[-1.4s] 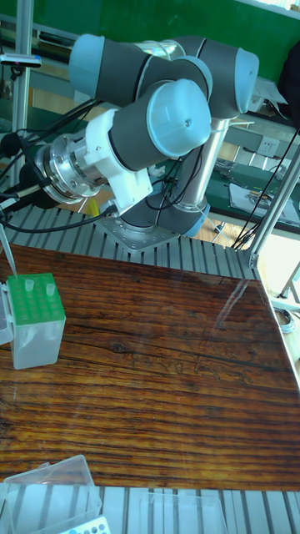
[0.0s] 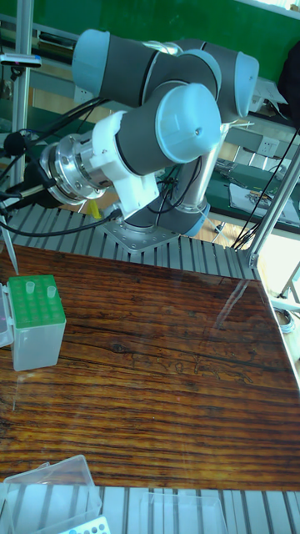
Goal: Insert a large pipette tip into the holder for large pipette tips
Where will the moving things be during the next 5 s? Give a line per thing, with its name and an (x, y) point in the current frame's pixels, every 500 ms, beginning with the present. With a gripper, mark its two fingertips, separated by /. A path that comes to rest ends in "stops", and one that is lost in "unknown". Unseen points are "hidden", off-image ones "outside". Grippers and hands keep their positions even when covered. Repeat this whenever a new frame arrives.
large translucent pipette tip: (9, 241) (10, 244) (10, 247) (11, 250) (12, 252) (14, 252) (22, 244) (13, 239) (8, 236) stops
black two-finger gripper: (0, 213)/(2, 209) (1, 216)/(3, 211) (1, 218)/(4, 214) (2, 220)/(5, 215) (4, 221)/(7, 217) (6, 222)/(10, 217) (13, 215)/(16, 211) (5, 208)/(9, 204) (1, 203)/(4, 200) stops

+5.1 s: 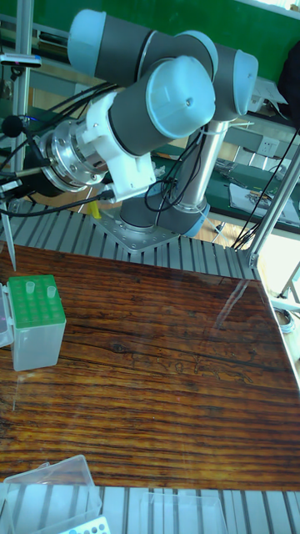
large translucent pipette tip: (8, 235) (10, 239) (11, 243) (12, 246) (11, 246) (10, 247) (13, 248) (13, 249) (12, 250) (13, 252) (14, 254)
black two-finger gripper: (0, 201)/(4, 198) (2, 206)/(5, 202) (3, 210)/(7, 206) (4, 213)/(8, 208) (3, 213)/(6, 209) (2, 213)/(6, 209) (5, 214)/(9, 210) (6, 215)/(9, 210) (6, 216)/(9, 211) (7, 217)/(10, 213) (8, 219)/(12, 215)

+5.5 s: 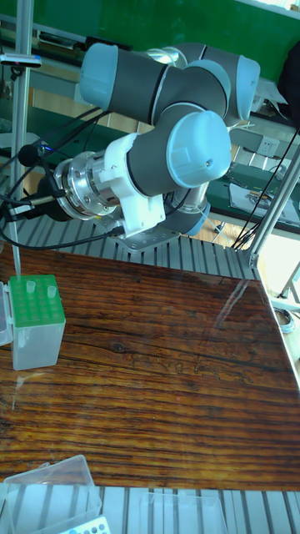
large translucent pipette tip: (15, 256) (16, 259) (16, 262) (16, 264) (17, 268) (20, 270) (23, 272) (26, 274) (26, 284) (27, 296) (28, 301)
green-topped pipette tip holder box: (33, 321) (33, 321) (33, 321) (32, 321) (33, 322) (34, 323) (36, 325) stops
black two-finger gripper: (10, 221)/(13, 217) (11, 224)/(14, 220) (11, 227)/(15, 223) (12, 230)/(15, 226) (13, 233)/(17, 229) (16, 237)/(19, 232) (18, 240)/(21, 235) (21, 243)/(24, 238) (23, 242)/(27, 234) (26, 241)/(31, 231) (47, 245)/(56, 238)

